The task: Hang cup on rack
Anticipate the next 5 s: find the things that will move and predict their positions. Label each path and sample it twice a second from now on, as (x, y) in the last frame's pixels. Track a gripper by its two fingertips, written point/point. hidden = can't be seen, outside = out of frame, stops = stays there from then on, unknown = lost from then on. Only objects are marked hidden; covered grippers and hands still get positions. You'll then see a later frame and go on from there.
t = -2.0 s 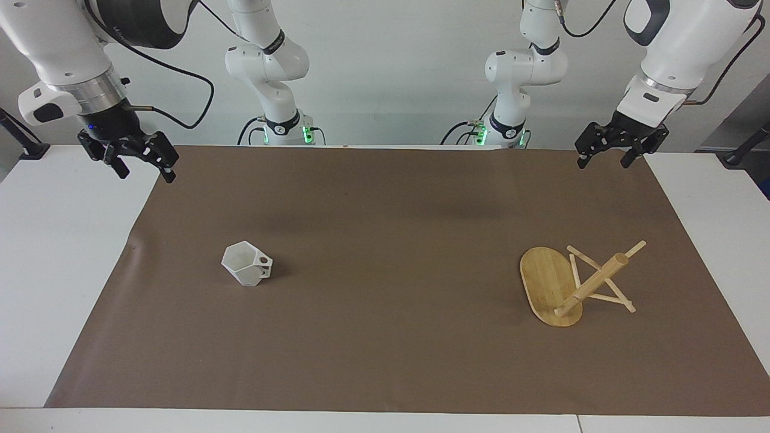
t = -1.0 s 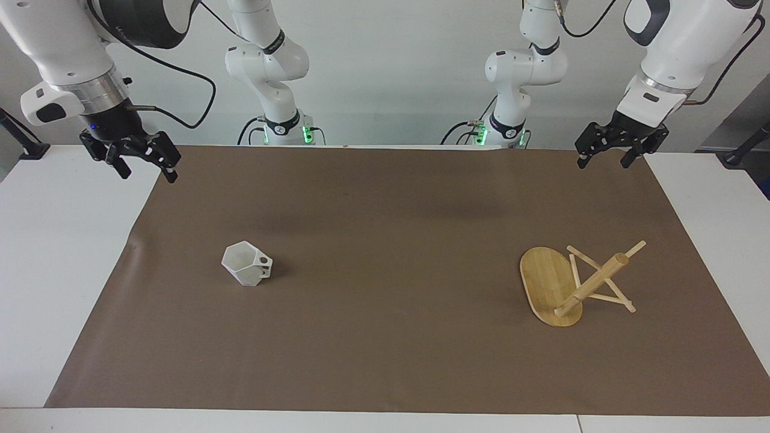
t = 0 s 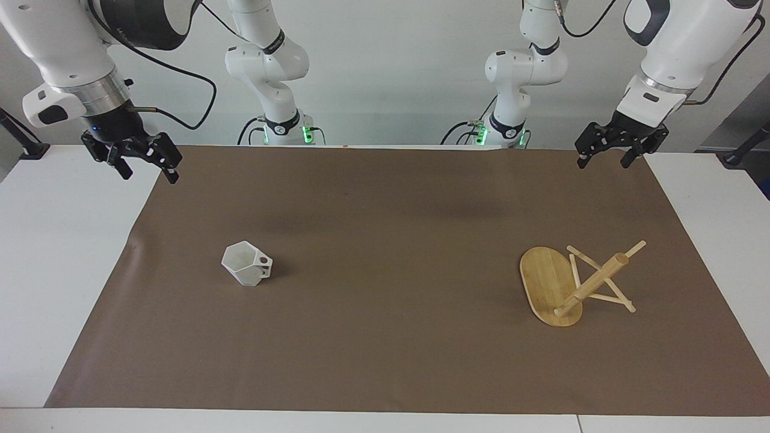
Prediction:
robot's right gripper: (130, 176)/(173, 180) (134, 179)/(177, 183) (172, 222)/(214, 223) (188, 256)/(227, 257) (195, 255)/(233, 256) (203, 255)/(239, 256) (207, 253)/(241, 258) (208, 251)/(240, 259) (218, 253)/(241, 258) (229, 256)/(240, 258) (234, 258)/(234, 258)

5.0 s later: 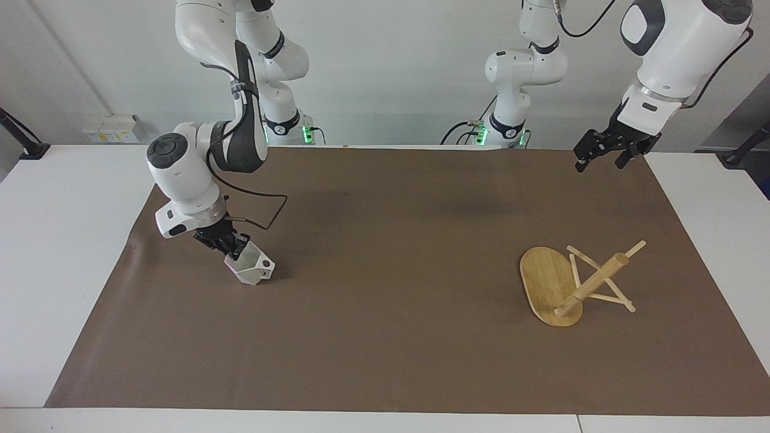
white hexagonal cup: (249, 263) (253, 264) (308, 240) (375, 216) (420, 200) (436, 192) (472, 173) (485, 168) stops
robot's left gripper: (581, 168)/(618, 165) (579, 166)/(616, 162) (559, 157)/(585, 146) (540, 153)/(550, 133) (532, 171)/(525, 144) (535, 196)/(519, 166) (516, 194)/(502, 162) (503, 193)/(491, 160) (502, 194)/(490, 161) stops
robot's right gripper: (234, 258)/(234, 258) (234, 258)/(235, 258) (277, 237)/(278, 237) (356, 214)/(357, 214) (400, 203)/(401, 202) (431, 182)/(432, 182) (452, 173)/(453, 172) (462, 172)/(463, 171) stops

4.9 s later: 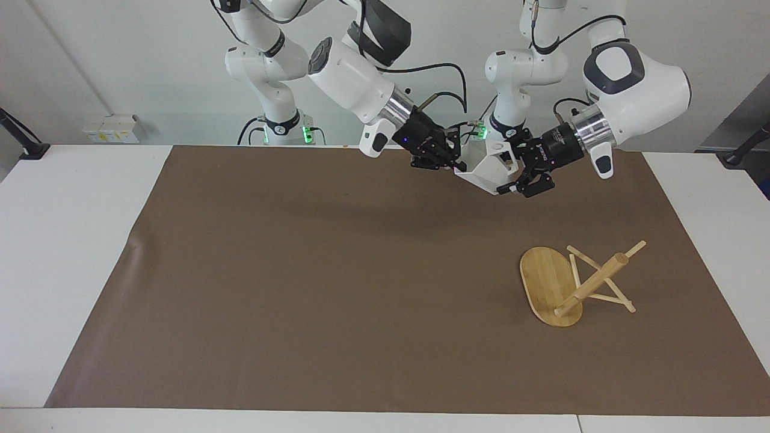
white hexagonal cup: (487, 166) (487, 166) (490, 169) (502, 184) (517, 213) (525, 240) (533, 248) (540, 254) (544, 256) (551, 260) (555, 261)
robot's left gripper: (499, 191)/(490, 167) (501, 192)/(492, 168) (505, 193)/(497, 170) (521, 204)/(509, 180) (538, 224)/(518, 202) (545, 242)/(520, 224) (554, 250)/(527, 235) (556, 253)/(528, 238) (560, 255)/(532, 242) (563, 257)/(535, 245) (566, 258)/(538, 246)
robot's right gripper: (462, 171)/(465, 169) (450, 176)/(473, 163) (437, 182)/(470, 163) (423, 192)/(456, 174) (367, 220)/(405, 206) (272, 233)/(312, 218) (203, 226)/(245, 214) (164, 217)/(210, 209) (150, 216)/(198, 209) (143, 214)/(192, 209) (141, 214)/(191, 209)

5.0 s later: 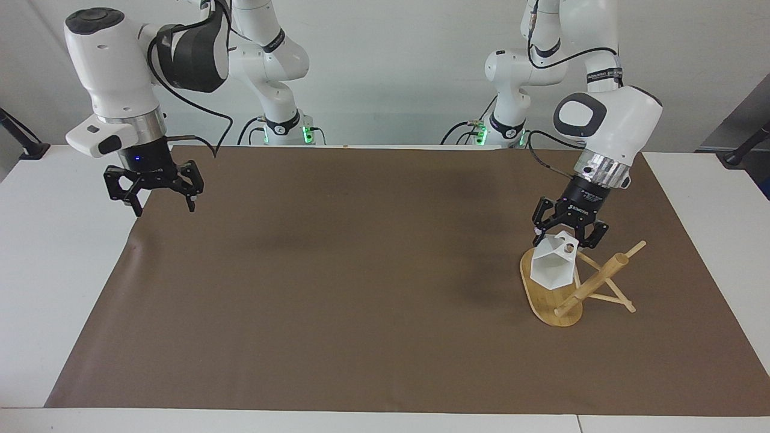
white hexagonal cup: (555, 261) (560, 263) (564, 265) (567, 268) (572, 275) stops
robot's left gripper: (566, 258)/(538, 246) (572, 259)/(543, 248) (575, 261)/(546, 251) (578, 261)/(549, 251) (591, 260)/(552, 248) (612, 252)/(572, 237) (626, 240)/(584, 222) (623, 219)/(590, 194) (598, 207)/(596, 182) (600, 189)/(616, 169) (601, 166)/(636, 158)
robot's right gripper: (141, 214)/(191, 209) (141, 212)/(190, 209) (144, 209)/(191, 208) (151, 193)/(196, 196) (166, 187)/(210, 188) (169, 182)/(211, 187) stops

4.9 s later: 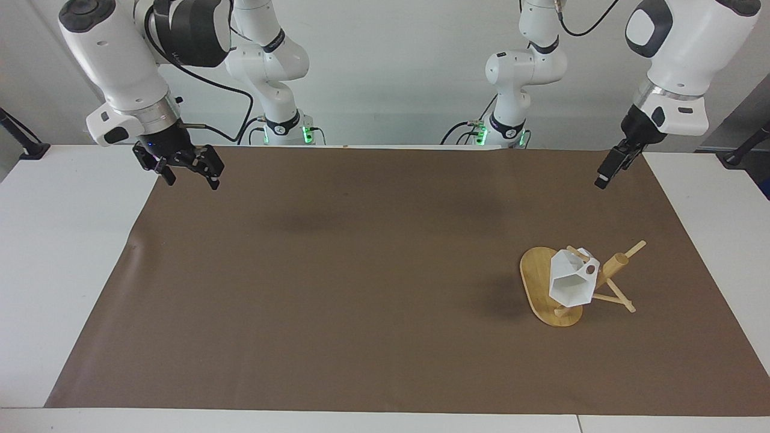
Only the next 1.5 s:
robot's left gripper: (599, 174)/(631, 163) (594, 155)/(636, 153) (591, 157)/(632, 157) (591, 160)/(632, 160)

